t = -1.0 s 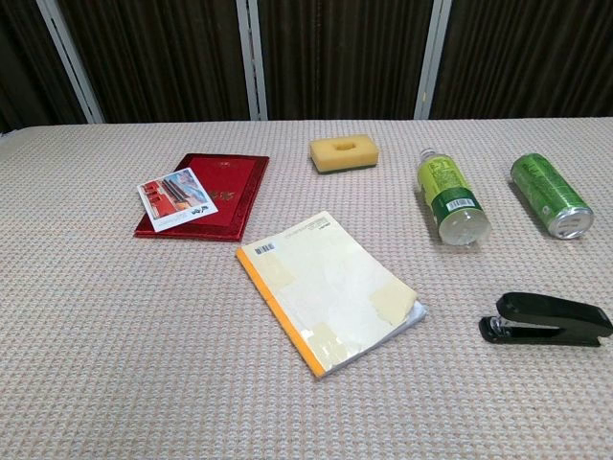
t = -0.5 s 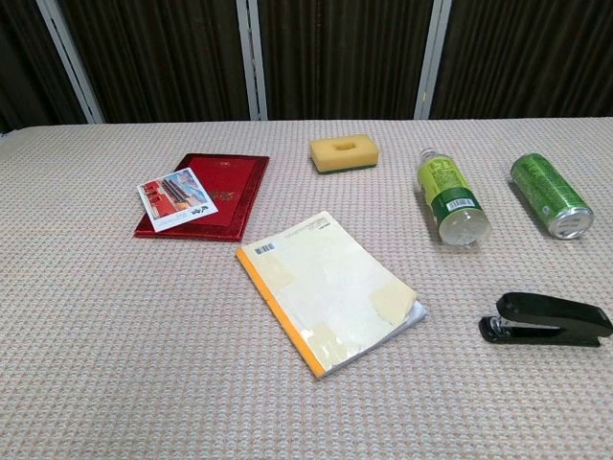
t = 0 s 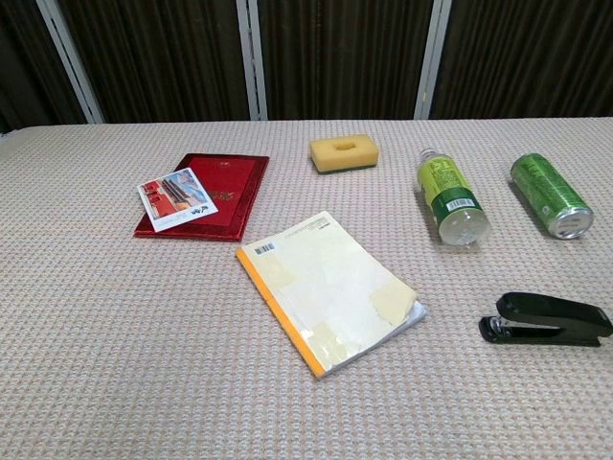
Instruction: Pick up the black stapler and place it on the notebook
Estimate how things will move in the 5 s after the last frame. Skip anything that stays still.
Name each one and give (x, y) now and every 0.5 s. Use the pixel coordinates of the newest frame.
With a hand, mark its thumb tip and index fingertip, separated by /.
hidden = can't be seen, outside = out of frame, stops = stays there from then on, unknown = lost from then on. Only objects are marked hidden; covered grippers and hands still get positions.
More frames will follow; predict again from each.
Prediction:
black stapler: (546, 319) (546, 319) (546, 319) (549, 323) (547, 305) (543, 271) (443, 282) (361, 288) (326, 283) (319, 280) (321, 281)
robot hand: outside (611, 341)/(586, 265) (591, 357)/(560, 293) (576, 351)/(566, 307) (571, 331)/(570, 292) (570, 302)/(572, 258) (469, 311)/(469, 267) (384, 315)/(383, 273) (347, 306)/(347, 269) (341, 298)/(335, 257) (346, 294)/(330, 243)

